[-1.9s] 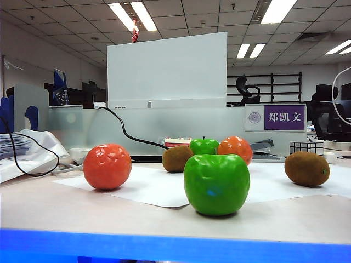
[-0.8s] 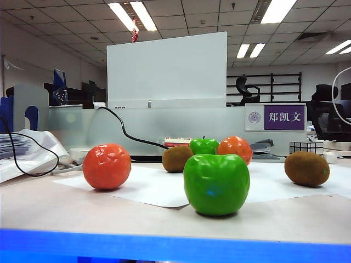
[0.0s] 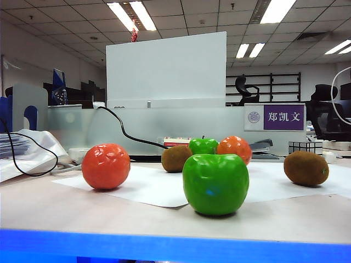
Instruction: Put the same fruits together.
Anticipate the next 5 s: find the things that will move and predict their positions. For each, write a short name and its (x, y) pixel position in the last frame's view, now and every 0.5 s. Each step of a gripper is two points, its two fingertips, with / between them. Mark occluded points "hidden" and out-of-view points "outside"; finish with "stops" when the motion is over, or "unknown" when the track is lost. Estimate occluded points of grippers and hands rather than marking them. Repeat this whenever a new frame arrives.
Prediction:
brown kiwi: (178, 159) (178, 159) (178, 159) (178, 159) (182, 158) (174, 156) (164, 156) (160, 156) stops
orange tangerine: (235, 153) (235, 153) (235, 153) (235, 153) (238, 153) (245, 153) (257, 153) (253, 153) (249, 153) stops
robot's right gripper: outside (192, 24)/(210, 51) (153, 125)/(175, 139) (156, 135)/(179, 140) (161, 155)/(186, 151) (168, 174)/(183, 172) (157, 172)/(181, 167) (146, 147)/(171, 142) (141, 136)/(165, 132) (140, 148)/(164, 143) (138, 154)/(162, 149)

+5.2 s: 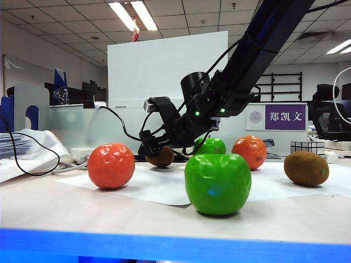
brown kiwi: (160, 156) (162, 153) (162, 142) (170, 95) (222, 62) (290, 48) (327, 72) hidden (350, 152) (350, 163) (350, 164)
robot's right gripper: (138, 154)/(163, 149) (144, 161)/(165, 155) (150, 155)/(163, 151) (155, 87)/(170, 86) (206, 61)/(221, 61) (277, 49)/(296, 49) (324, 110)/(349, 108) outside (349, 162)/outside (343, 167)/outside (342, 169)/outside

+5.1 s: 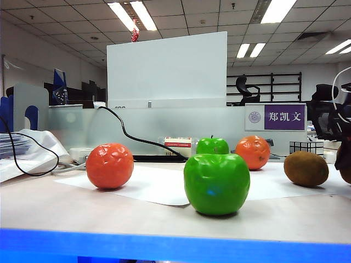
brown kiwi: (350, 164) (350, 165) (350, 167) (350, 174) (349, 181) (348, 186) stops
orange tangerine: (253, 153) (253, 153) (253, 153) (253, 153) (247, 153) (242, 153) (244, 153) (228, 151) (169, 145) (156, 153) (157, 161)
robot's right gripper: (342, 169)/outside (335, 166)/outside (311, 128)/outside (268, 100)/(299, 105) (247, 127)/(276, 132) (232, 148)/(260, 152) (234, 151)/(262, 154) (222, 150)/(243, 153) (157, 139)/(178, 144) (151, 157)/(173, 159) (147, 158)/(169, 159)

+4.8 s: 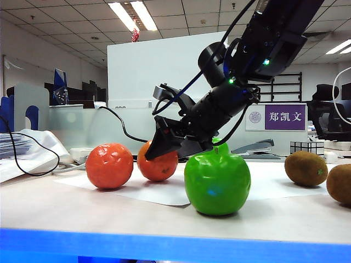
orange tangerine: (157, 161) (157, 161) (154, 160) (133, 160) (116, 159) (118, 158) (117, 158) stops
green apple: (217, 185) (217, 185) (217, 185) (217, 185) (217, 185) (217, 185) (217, 185) (217, 185) (217, 185) (217, 185) (196, 184)
robot's left gripper: outside outside outside outside outside/(11, 32) (15, 73)/(34, 34) (59, 16)/outside (151, 125)/(184, 111) (160, 111)/(195, 96) (148, 109)/(184, 100) (133, 113)/(166, 103)
robot's right gripper: (148, 158)/(169, 159) (147, 158)/(169, 159) (141, 148)/(169, 150) (142, 114)/(169, 117) (201, 57)/(226, 66) (244, 39)/(268, 59) (245, 3)/(272, 25) (258, 15)/(286, 38) (255, 92)/(285, 116) (213, 137)/(245, 153) (197, 166)/(231, 164)

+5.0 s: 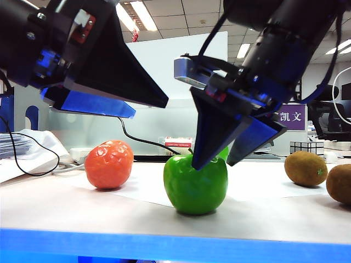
green apple: (196, 184) (191, 181) (184, 179) (201, 157) (241, 124) (237, 143) (234, 150) (233, 151) (233, 156) stops
robot's left gripper: (133, 113)/(166, 103) (131, 117)/(163, 108) (129, 122)/(161, 114) (128, 123)/(160, 115) (129, 121)/(161, 113) (130, 118)/(163, 109) stops
robot's right gripper: (197, 166)/(231, 165) (178, 178)/(215, 176) (172, 173)/(203, 172) (186, 154)/(216, 153) (230, 120)/(255, 118) (228, 144)/(251, 141) (226, 154)/(249, 149) (224, 152)/(247, 147) (224, 155)/(247, 151) (220, 152)/(250, 148) (219, 120)/(249, 119)

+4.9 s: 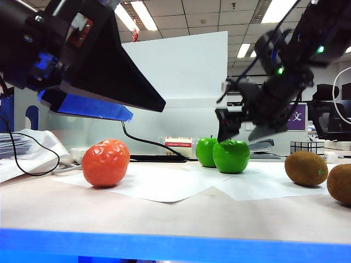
robot's left gripper: (131, 116)/(163, 107) (134, 28)/(135, 27) outside outside outside outside (14, 26)/(15, 24) (14, 26)/(15, 24) outside outside outside
robot's right gripper: (219, 142)/(249, 140) outside outside outside outside outside outside outside outside outside outside

